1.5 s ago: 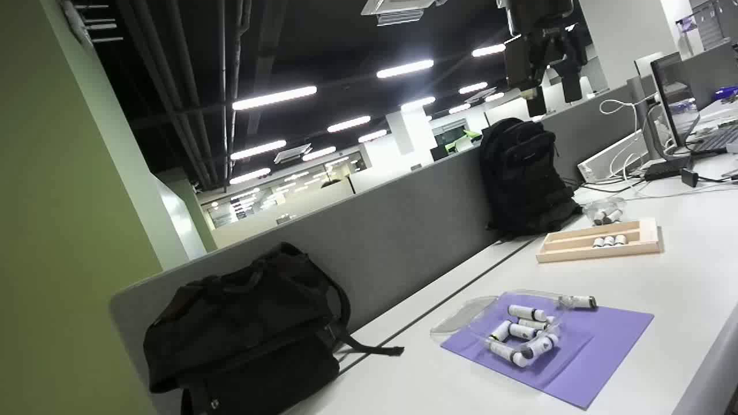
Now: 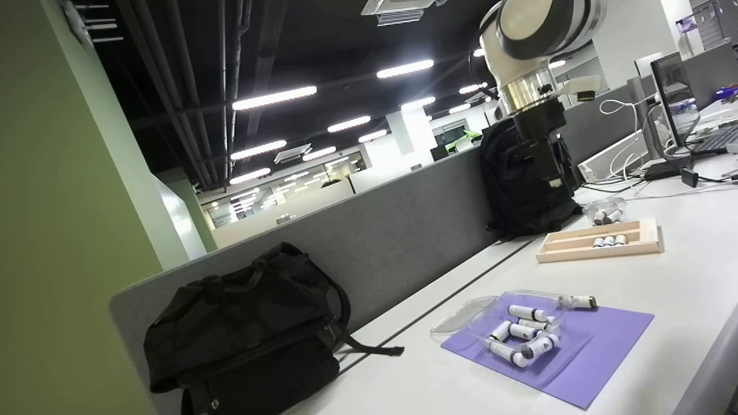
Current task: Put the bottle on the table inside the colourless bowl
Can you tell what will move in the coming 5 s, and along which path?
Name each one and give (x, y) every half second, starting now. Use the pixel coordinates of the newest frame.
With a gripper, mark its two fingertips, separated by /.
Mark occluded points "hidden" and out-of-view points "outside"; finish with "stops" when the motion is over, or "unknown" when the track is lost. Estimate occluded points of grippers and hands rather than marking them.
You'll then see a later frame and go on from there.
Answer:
small white bottle: (578, 302) (578, 302) (578, 302) (578, 302) (578, 302) (576, 303) (571, 295) (541, 241) (523, 222) (529, 219) (530, 218)
gripper: (570, 187)/(563, 197) (569, 194)/(562, 206) (569, 215)/(567, 232) (574, 255)/(574, 274) (576, 275)/(577, 296) (583, 293)/(585, 308) (580, 297)/(580, 303) (551, 242)/(550, 246) (529, 221)/(528, 224) (538, 220)/(536, 222) (539, 220)/(537, 222)

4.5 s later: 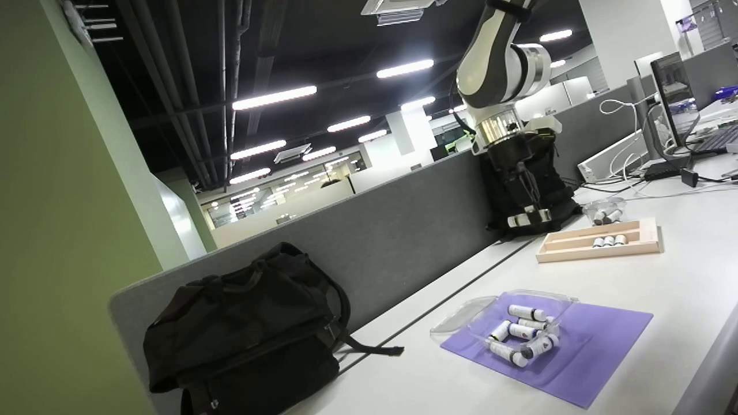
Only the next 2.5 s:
small white bottle: (529, 219) (530, 218) (527, 226) (512, 257) (514, 286) (520, 310)
gripper: (538, 220)/(536, 222) (539, 220)/(537, 222) (536, 227)/(535, 230) (518, 257)/(517, 259) (521, 292)/(520, 295) (527, 309)/(526, 315)

